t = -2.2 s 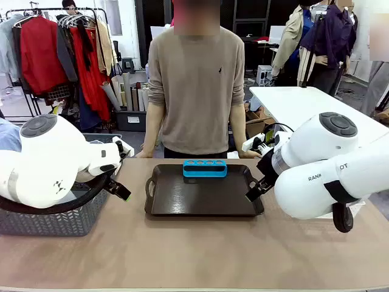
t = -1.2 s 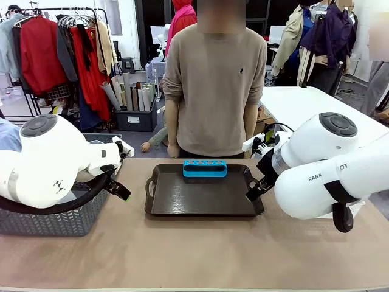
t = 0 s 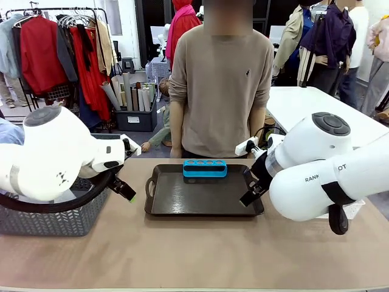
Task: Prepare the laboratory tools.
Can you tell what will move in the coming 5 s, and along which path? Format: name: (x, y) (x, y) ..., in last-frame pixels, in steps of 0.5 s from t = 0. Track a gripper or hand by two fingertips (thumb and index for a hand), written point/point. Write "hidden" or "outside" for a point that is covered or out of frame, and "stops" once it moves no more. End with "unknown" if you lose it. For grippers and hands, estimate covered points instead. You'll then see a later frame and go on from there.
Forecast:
hand on the left: (179, 164)/(176, 173) (179, 164)/(176, 173) (177, 164)/(173, 173) (170, 164)/(167, 173) stops
hand on the right: (250, 164)/(254, 172) (250, 164)/(254, 172) (247, 164)/(251, 172) (240, 164)/(244, 172) (236, 164)/(240, 172) (235, 164)/(239, 172) (235, 164)/(239, 172) (235, 164)/(239, 172) (237, 163)/(241, 171) (250, 152)/(255, 159) (278, 148)/(287, 153)
robot's left gripper: (132, 200)/(113, 187) (131, 186)/(118, 175) (114, 160)/(105, 151) (118, 158)/(108, 149) (115, 149)/(106, 140) (98, 108)/(91, 100) (79, 82)/(73, 76) (73, 65)/(66, 59) (80, 56)/(73, 49) (81, 59)/(73, 52) (76, 57)/(68, 51)
robot's right gripper: (263, 189)/(244, 204) (253, 183)/(234, 195) (264, 154)/(247, 160) (268, 148)/(252, 153) (262, 145)/(247, 149) (256, 103)/(243, 103) (276, 60)/(268, 61) (288, 53)/(282, 56) (297, 49)/(292, 53) (299, 49)/(295, 53) (307, 44)/(302, 49)

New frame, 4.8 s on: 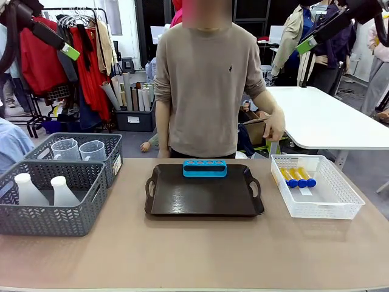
yellow test tube with blue cap: (306, 177) (306, 177) (308, 174) (301, 160) (250, 106) (213, 59) (207, 18) (204, 5) (203, 12) (202, 18) (209, 85)
hand on the right: (265, 136)/(273, 142) (296, 167)/(307, 171) (306, 172)/(317, 176) (300, 160)/(309, 162) (250, 103)/(255, 96) (212, 53)/(213, 43) (209, 15)/(211, 12) (206, 1)/(208, 0) (203, 3)/(205, 0) (201, 4)/(202, 0) (209, 77)/(211, 65)
robot's left gripper: (77, 58)/(70, 51) (76, 58)/(69, 51) (76, 58)/(69, 51) (68, 63)/(60, 56) (48, 91)/(36, 81) (52, 120)/(33, 114) (54, 123)/(33, 118) (54, 141)/(34, 135) (59, 152)/(38, 148) (65, 160)/(43, 158) (65, 165)/(45, 162)

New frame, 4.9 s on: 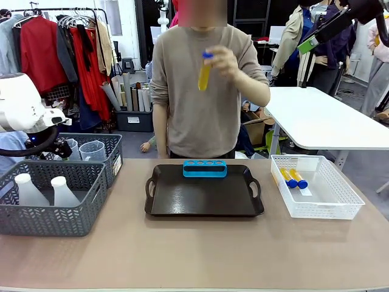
yellow test tube with blue cap: (205, 71) (224, 140) (221, 155) (220, 160) stops
yellow test tube with blue cap: (298, 178) (298, 178) (298, 178) (298, 178) (298, 178) (298, 178) (298, 178) (301, 175) (303, 160) (265, 105) (230, 54)
clear plastic measuring cup: (66, 154) (66, 154) (66, 154) (59, 130) (59, 99) (64, 72) (66, 64) (83, 59) (121, 57) (166, 75) (178, 90)
hand on the left: (168, 165)/(164, 174) (167, 166)/(163, 175) (167, 166)/(163, 175) (162, 167)/(159, 175) (160, 167)/(156, 176) (162, 167)/(158, 175) (170, 164)/(166, 172) stops
hand on the right: (205, 62)/(207, 50) (227, 134)/(229, 125) (224, 152)/(224, 144) (225, 145)/(238, 149) (240, 144)/(254, 151) (270, 155)/(280, 160) (295, 173)/(305, 178) (299, 175)/(310, 179) (300, 158)/(310, 161) (266, 103)/(271, 95) (229, 47)/(231, 37)
robot's left gripper: (65, 165)/(44, 162) (61, 164)/(49, 163) (57, 164)/(54, 163) (51, 145)/(47, 145) (44, 104)/(41, 103) (46, 73)/(44, 72) (48, 68)/(46, 67) (52, 66)/(50, 65) (101, 57)/(100, 55) (146, 74)/(146, 73) (159, 93)/(158, 91)

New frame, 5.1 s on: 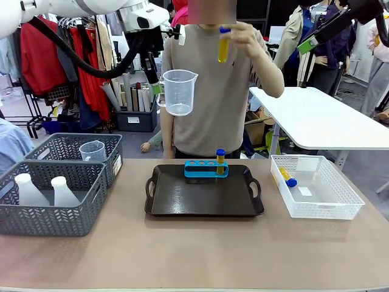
yellow test tube with blue cap: (224, 44) hidden hidden hidden hidden (213, 35) (212, 77) (212, 119) (211, 161) stops
clear plastic measuring cup: (179, 92) (200, 119) (222, 146) (229, 166) (231, 182) (231, 186) stops
hand on the left: (173, 163)/(169, 172) (173, 164)/(169, 172) (173, 164)/(170, 173) (173, 164)/(170, 173) (173, 164)/(169, 173) (173, 164)/(169, 173) (172, 164)/(168, 172) (171, 163)/(167, 172) (170, 162)/(167, 171) (165, 165)/(161, 173) (161, 167)/(157, 175)
hand on the right: (221, 36)/(223, 26) (221, 20)/(223, 14) (221, 3)/(223, 2) (220, 0)/(222, 0) (218, 4)/(220, 2) (213, 24)/(215, 13) (211, 66)/(214, 61) (210, 109)/(213, 109) (208, 151)/(213, 157) (224, 148)/(232, 155) (243, 144)/(254, 150)
robot's left gripper: (159, 93)/(158, 91) (164, 97)/(163, 95) (203, 141)/(203, 139) (211, 166)/(211, 164) (213, 181)/(213, 179) (212, 186)/(213, 183) (213, 185)/(214, 179) (205, 166)/(205, 154) (200, 156)/(200, 142) (198, 153)/(197, 139) (149, 109)/(139, 97)

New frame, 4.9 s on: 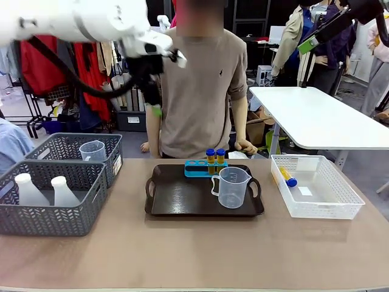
yellow test tube with blue cap: (288, 178) (288, 178) (290, 175) (292, 172) (294, 170) (299, 165) (281, 136) (248, 92) (214, 48) (210, 7) hidden
hand on the left: (160, 167)/(157, 175) (163, 166)/(160, 175) (167, 165)/(163, 174) (171, 164)/(167, 173) stops
hand on the right: (237, 146)/(247, 153) (267, 136)/(279, 140) (277, 145)/(287, 150) (286, 155)/(296, 160) (296, 164)/(305, 170) (296, 157)/(307, 165) (277, 125)/(287, 134) (245, 77)/(251, 86) (213, 29)/(216, 37) (210, 0)/(213, 0) (216, 0)/(219, 0)
robot's left gripper: (160, 117)/(153, 105) (100, 90)/(80, 79) (44, 108)/(16, 100) (35, 142)/(6, 137) (34, 136)/(5, 131) (34, 159)/(7, 154) (33, 175)/(5, 173) (32, 183)/(3, 182) (28, 188)/(10, 187) (22, 189)/(18, 189) (24, 190)/(18, 189)

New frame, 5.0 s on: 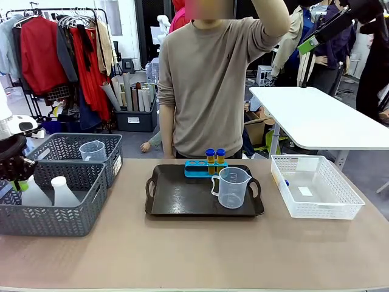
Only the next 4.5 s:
yellow test tube with blue cap: hidden hidden (206, 3) (197, 106) (199, 128) (201, 149) (202, 162) stops
yellow test tube with blue cap: (280, 178) (280, 178) (280, 178) (280, 178) (280, 178) (280, 178) (280, 178) (283, 177) (270, 135) (211, 46)
white conical flask: (34, 197) (34, 196) (34, 196) (33, 196) (26, 166) (18, 135) (11, 99) (6, 85) (5, 74) (36, 24)
hand on the left: (173, 165)/(169, 173) (173, 165)/(169, 173) (173, 165)/(169, 173) (171, 165)/(168, 173) (167, 166)/(163, 174) (163, 166)/(159, 175) (159, 167)/(156, 175) (164, 164)/(160, 173) (170, 163)/(166, 172) (171, 164)/(167, 172)
hand on the right: (216, 0)/(219, 0) (216, 0)/(219, 0) (207, 0)/(210, 0) (201, 96)/(199, 97) (206, 109)/(211, 112) (211, 121)/(223, 127) (265, 141)/(280, 147) (283, 176)/(292, 184) (267, 128)/(279, 132) (210, 26)/(212, 36)
robot's left gripper: (24, 190)/(18, 189) (37, 186)/(17, 185) (43, 182)/(17, 182) (35, 181)/(22, 181) (32, 176)/(20, 176) (21, 126)/(8, 125) (15, 78)/(2, 77) (9, 66)/outside (9, 53)/outside outside

